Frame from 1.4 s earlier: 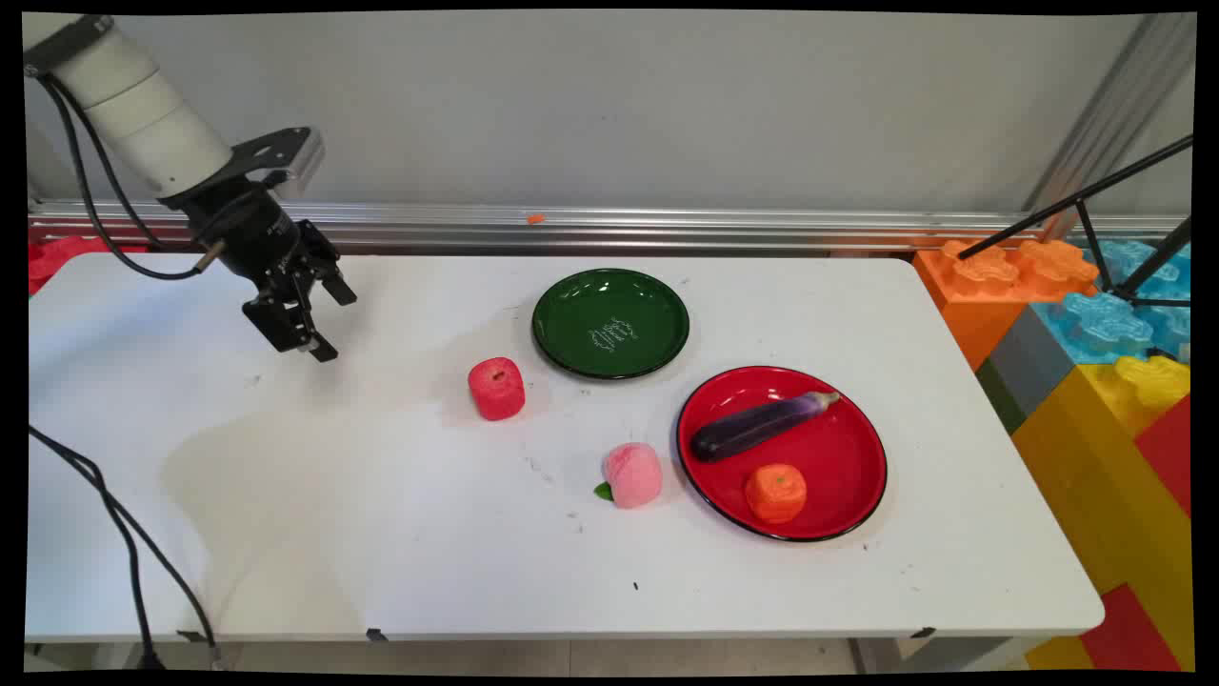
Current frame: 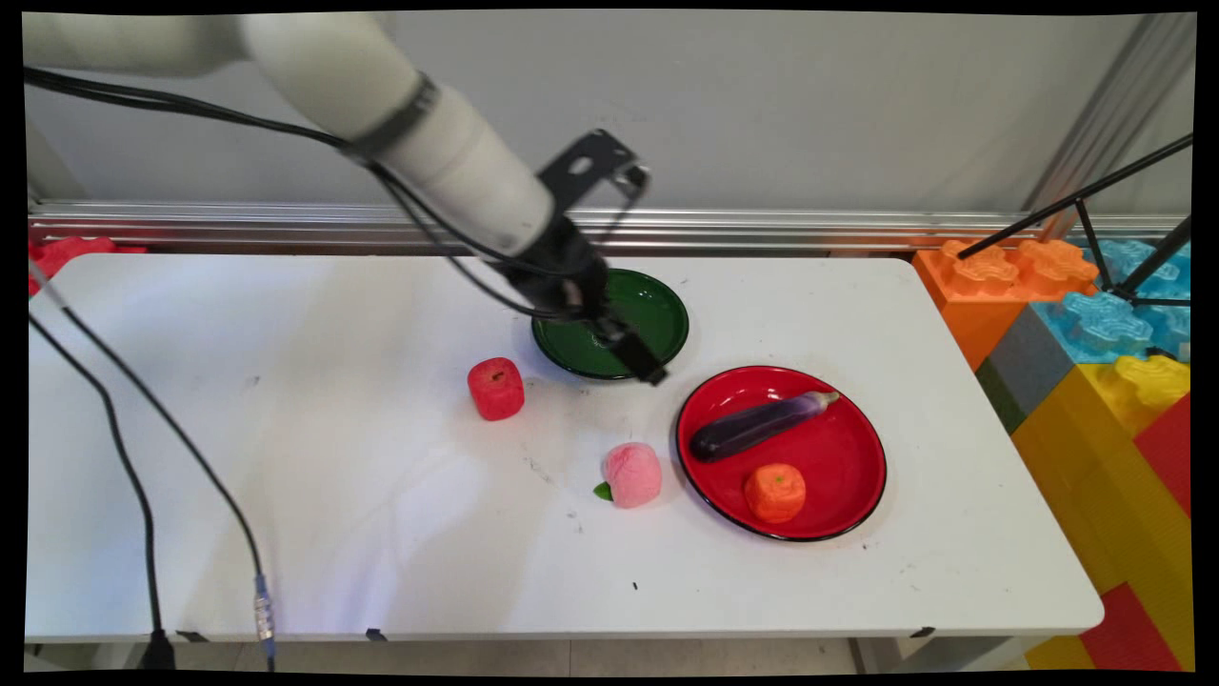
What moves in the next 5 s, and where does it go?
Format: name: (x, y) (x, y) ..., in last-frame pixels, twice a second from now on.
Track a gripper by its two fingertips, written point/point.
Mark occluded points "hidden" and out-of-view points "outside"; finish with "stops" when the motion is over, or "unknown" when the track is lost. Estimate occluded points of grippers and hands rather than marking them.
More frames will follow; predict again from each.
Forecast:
purple eggplant: (758, 425) (758, 425) (758, 425) (758, 425) (760, 429) (768, 421) (777, 373) (705, 339) (603, 358) (571, 397) (559, 422)
black robot gripper: (659, 381)/(649, 358) (734, 395)/(725, 367) (769, 421)/(756, 391) (780, 440)/(766, 406) (773, 436)/(766, 415) (780, 427)/(772, 406) (788, 377)/(780, 358) (713, 343)/(707, 324) (603, 364)/(600, 345) (572, 405)/(569, 385) (561, 431)/(557, 410)

